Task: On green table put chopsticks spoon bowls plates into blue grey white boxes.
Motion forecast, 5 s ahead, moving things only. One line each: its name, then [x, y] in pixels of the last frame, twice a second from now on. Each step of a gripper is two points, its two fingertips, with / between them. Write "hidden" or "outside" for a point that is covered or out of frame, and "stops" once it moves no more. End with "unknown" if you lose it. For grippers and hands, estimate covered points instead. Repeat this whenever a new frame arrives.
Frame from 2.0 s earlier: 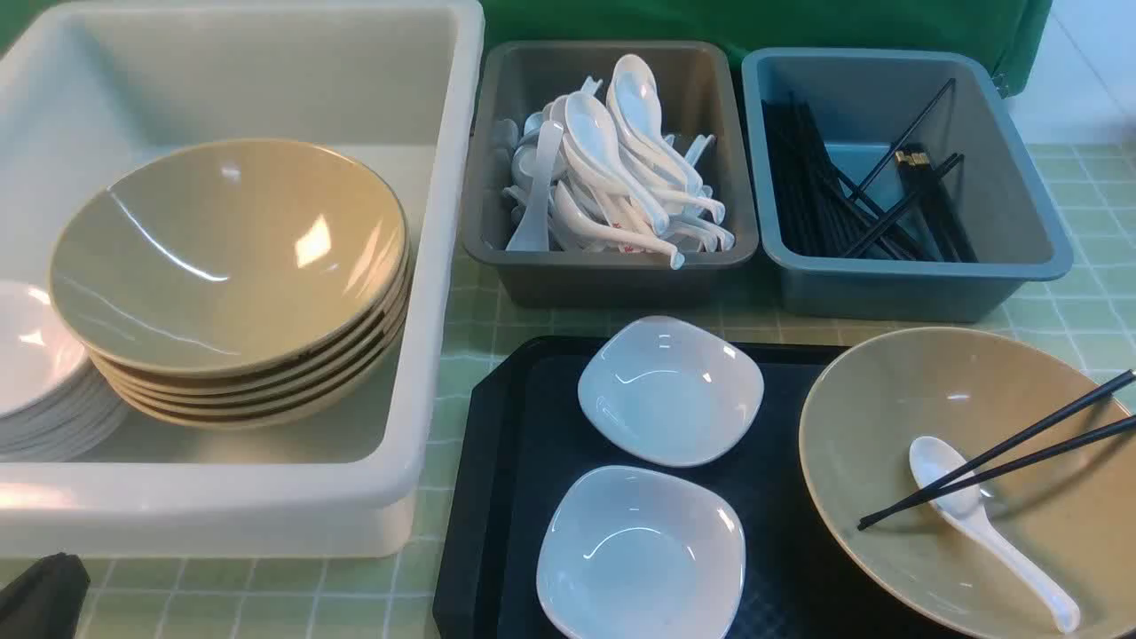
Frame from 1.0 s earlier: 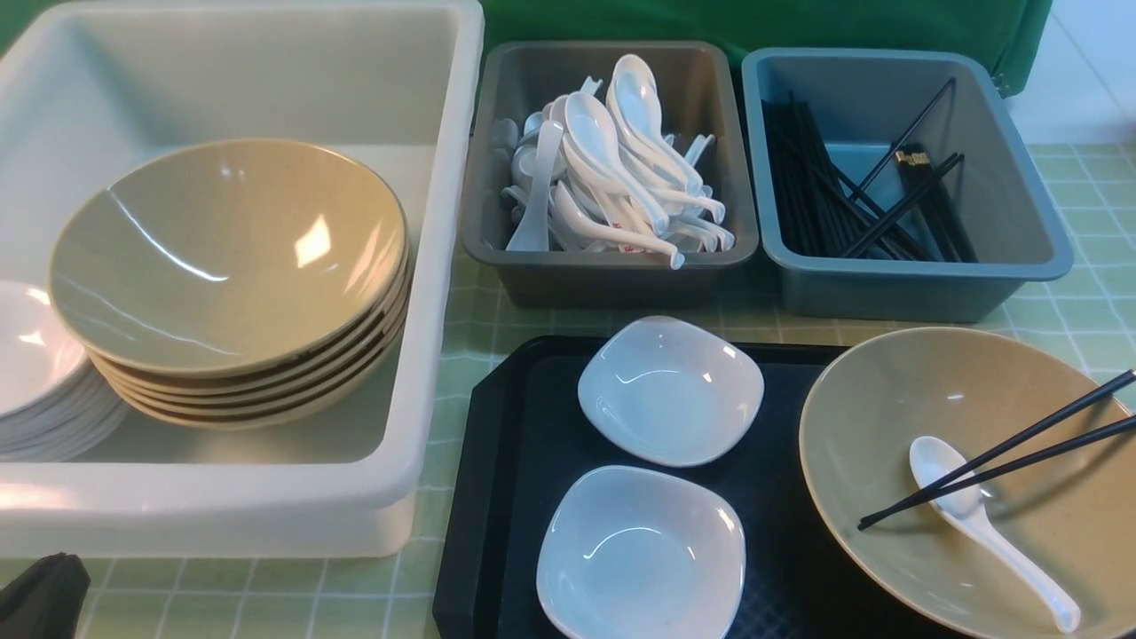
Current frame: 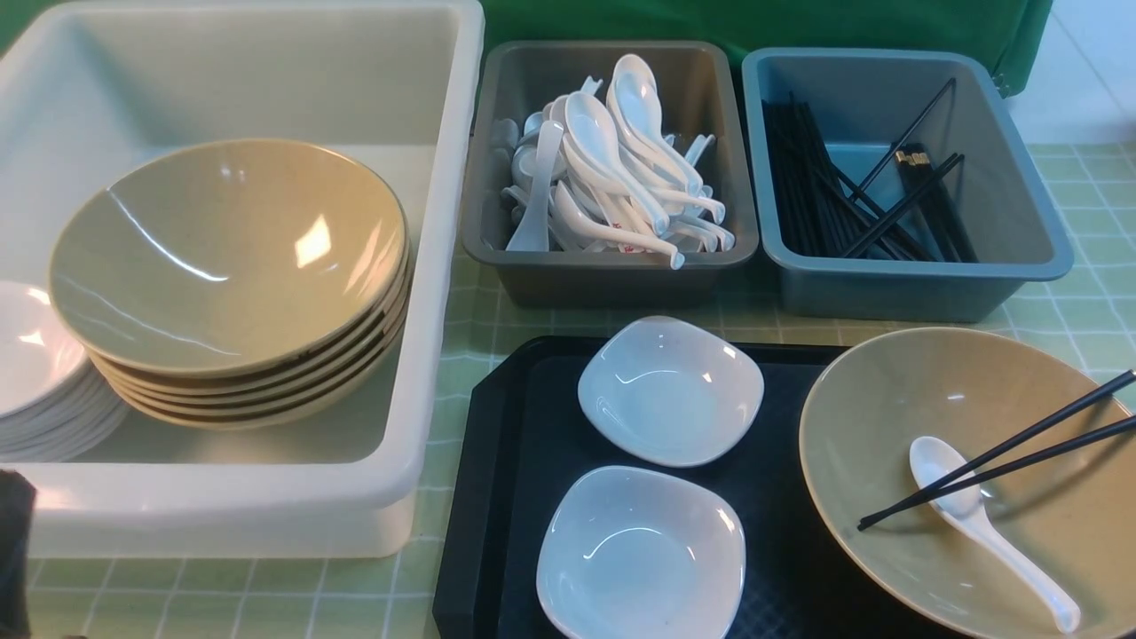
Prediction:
black chopstick: [1008, 444] [1008, 444] [1008, 444] [1008, 444] [1008, 444] [1008, 444] [1008, 444] [1011, 441] [1000, 433] [995, 390] [984, 382]
black chopstick: [1012, 467] [1012, 467] [1012, 467] [1012, 467] [1012, 467] [1012, 467] [1012, 467] [1012, 451] [1000, 440] [995, 396] [981, 387]
robot's left gripper: [23, 494]/[24, 494] outside outside outside [128, 452]/[128, 452] [441, 525]/[442, 525] [451, 531]/[451, 531] [452, 542]/[453, 542] [453, 542]/[453, 542] [454, 539]/[454, 539] [454, 500]/[454, 500]
robot's right gripper: outside outside outside outside outside [1072, 403]/[1066, 343] [1039, 467]/[1004, 411] [1039, 455]/[1020, 419] [1037, 449]/[1034, 444] [968, 397]/[968, 392] [969, 382]/[971, 379]

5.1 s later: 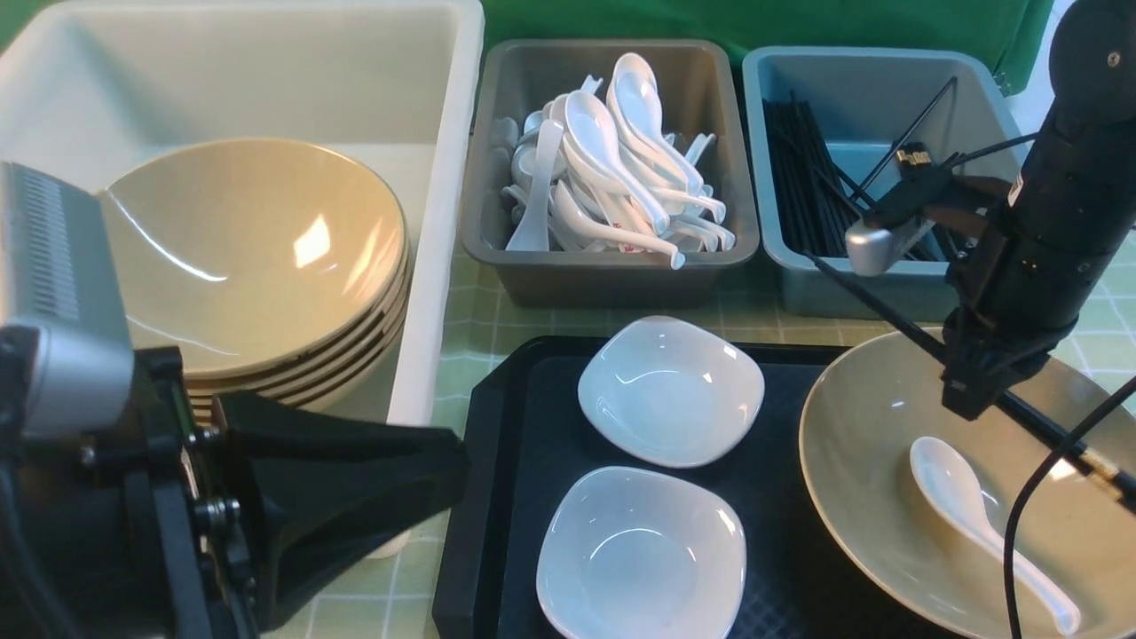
black chopstick: [982, 380] [959, 319] [943, 195] [903, 133] [901, 138] [867, 181] [859, 192] stops
black chopstick: [978, 385] [953, 328] [934, 199] [893, 130] [887, 140] [827, 182] [813, 192] stops
white soup spoon: [982, 525] [982, 525] [982, 525] [982, 525] [982, 525] [982, 525] [982, 525] [935, 438] [878, 328] [803, 245] [703, 200]
robot's left gripper: [452, 475]/[452, 476] [449, 448]/[449, 448] [574, 531]/[574, 531] [732, 515]/[732, 515] [730, 485]/[730, 485] [691, 420]/[691, 420] [459, 370]/[459, 370] [397, 383]/[397, 383] [402, 385]/[402, 385] [389, 404]/[389, 404] [434, 426]/[434, 427]
robot's right gripper: [956, 383]/[959, 380] [938, 316]/[942, 314] [913, 185]/[918, 184] [873, 106]/[877, 107] [887, 109]/[895, 111] [916, 91]/[963, 102] [970, 269]/[1040, 252] [991, 588]/[1067, 562] [996, 525]/[1013, 519] [747, 149]/[762, 148] [611, 97]/[660, 96]

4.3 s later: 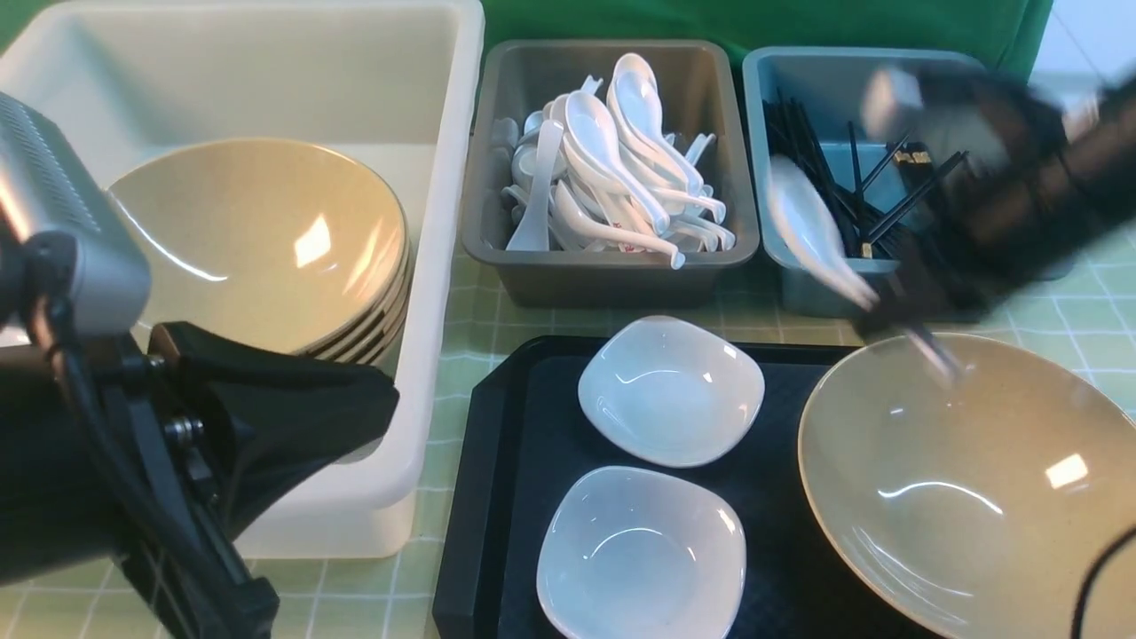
white soup spoon: [843, 263] [743, 218] [643, 172] [603, 154] [603, 154] [603, 154] hidden hidden [603, 154] stops
large beige bowl: [989, 492] [989, 492] [989, 492] [989, 492] [989, 492] [983, 495] [828, 298] [496, 164] [180, 191] [198, 221] [199, 250]
robot's left gripper: [378, 401]/[378, 402] [415, 414]/[415, 414] [460, 450]/[478, 460] [678, 543]/[747, 585] [773, 414]/[848, 421] [827, 466]/[861, 470] [788, 301]/[791, 301] [186, 109]/[189, 108] [53, 236]/[55, 234] [110, 295]/[124, 281] [64, 285]/[148, 232]
robot's right gripper: [879, 310]/[894, 306] [631, 109]/[656, 108] [686, 100]/[740, 92] [999, 277]/[1056, 208] outside outside outside [965, 335]/[968, 331] [924, 379]/[925, 375] [923, 379]/[925, 373] [888, 344]/[897, 336]

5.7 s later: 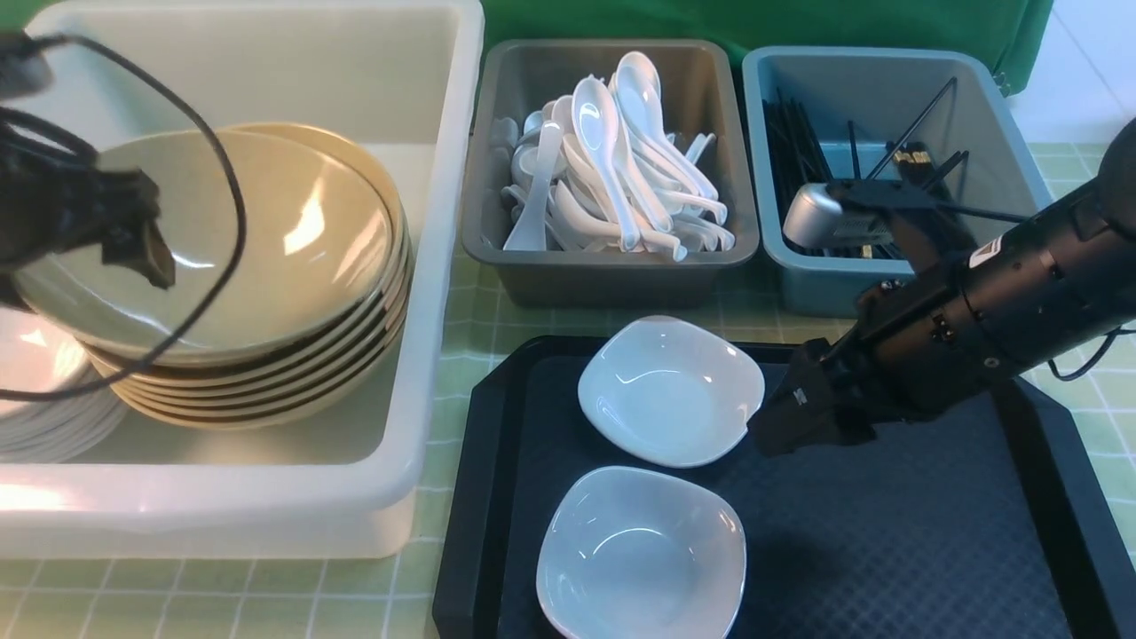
small white square dish: [671, 390] [671, 390] [671, 395] [672, 403] [769, 410] [829, 471] [846, 511] [848, 513] [850, 516] [820, 381] [785, 222]
robot's left gripper: [59, 285]/[167, 269] [15, 291]/[132, 273] [153, 191]/[252, 207] [310, 326]/[368, 355] [313, 316]/[371, 344] [332, 286]/[391, 311] [391, 309]/[450, 327] [619, 356]/[693, 396] [747, 413]/[807, 446] [811, 476]/[815, 478] [681, 117]/[683, 117]
robot's right gripper: [765, 399]/[812, 391] [761, 377]/[810, 371] [738, 376]/[786, 391] [747, 395]/[775, 403] [835, 345]/[841, 346] [948, 481]/[956, 483] [923, 479]/[987, 492] [1018, 423]/[1099, 396] [1133, 445]/outside [1127, 450]/outside [1013, 393]/[1065, 315]

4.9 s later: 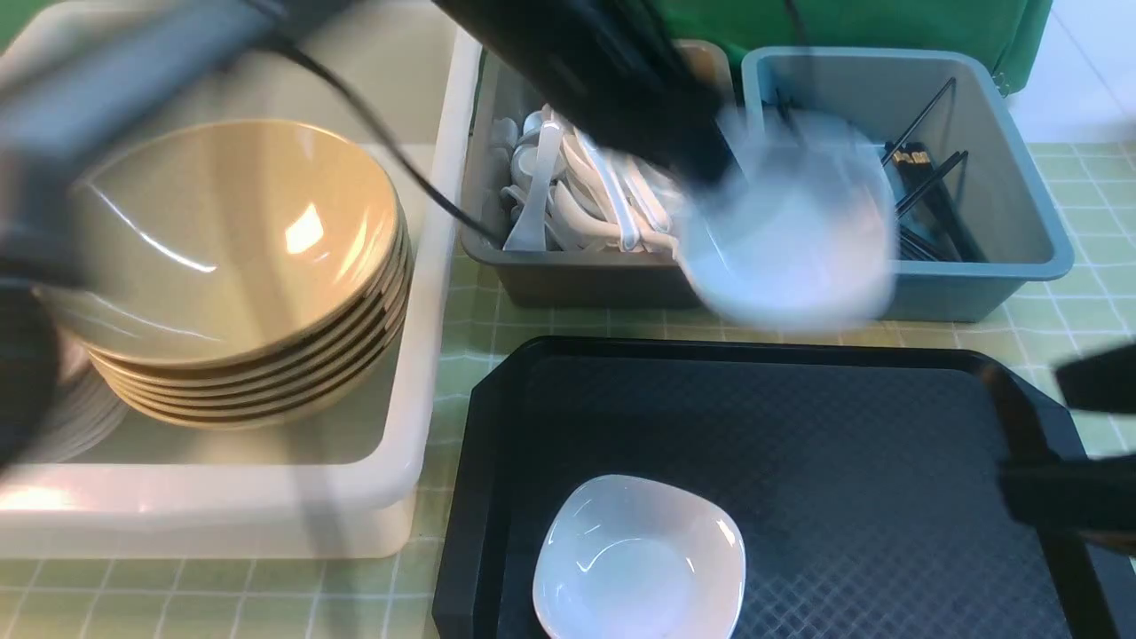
small white square dish: [785, 222] hidden hidden hidden [0, 339] [0, 344] [0, 348] [0, 348] hidden hidden [0, 348]
small white square dish: [639, 564] [639, 564] [639, 564] [639, 564] [639, 564] [639, 564] [639, 564] [643, 559] [654, 545] [665, 531] [589, 315]
robot's left gripper: [732, 195]/[734, 196] [60, 47]/[62, 46] outside outside outside outside [396, 285]/[465, 316] [650, 424]/[661, 477] [642, 480]/[628, 528] [643, 522]/[641, 532] [626, 213]/[627, 216]
robot's right gripper: [1031, 417]/[1093, 343] [821, 233]/[823, 227] [639, 374]/[641, 369] [632, 345]/[634, 339] [626, 325]/[630, 314] [713, 336]/[722, 322] [884, 513]/[897, 499] [1020, 554]/[1028, 527] [1054, 573]/[1063, 541] [1053, 566]/[1062, 532] [1036, 496]/[1048, 464]

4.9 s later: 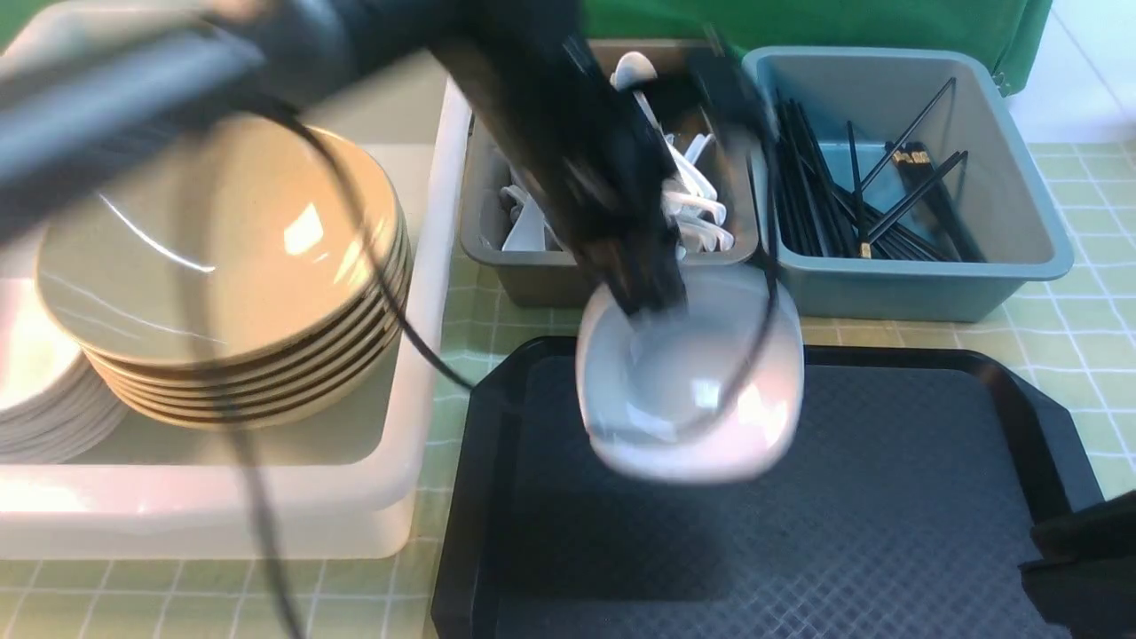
small white square dish: [689, 373] [192, 85] [0, 201] [0, 270] [0, 316] [0, 337] stops
robot's left gripper: [672, 309]/[673, 311] [115, 51]/[117, 50] outside outside outside outside [161, 199]/[238, 214] [143, 304]/[143, 304] outside outside outside
robot's right gripper: [1042, 524]/[1053, 492] [918, 419]/[926, 381] [851, 377]/[851, 350] [851, 384]/[851, 378] [852, 388]/[852, 381] [838, 391]/[838, 382] [875, 205]/[881, 200] outside outside outside outside

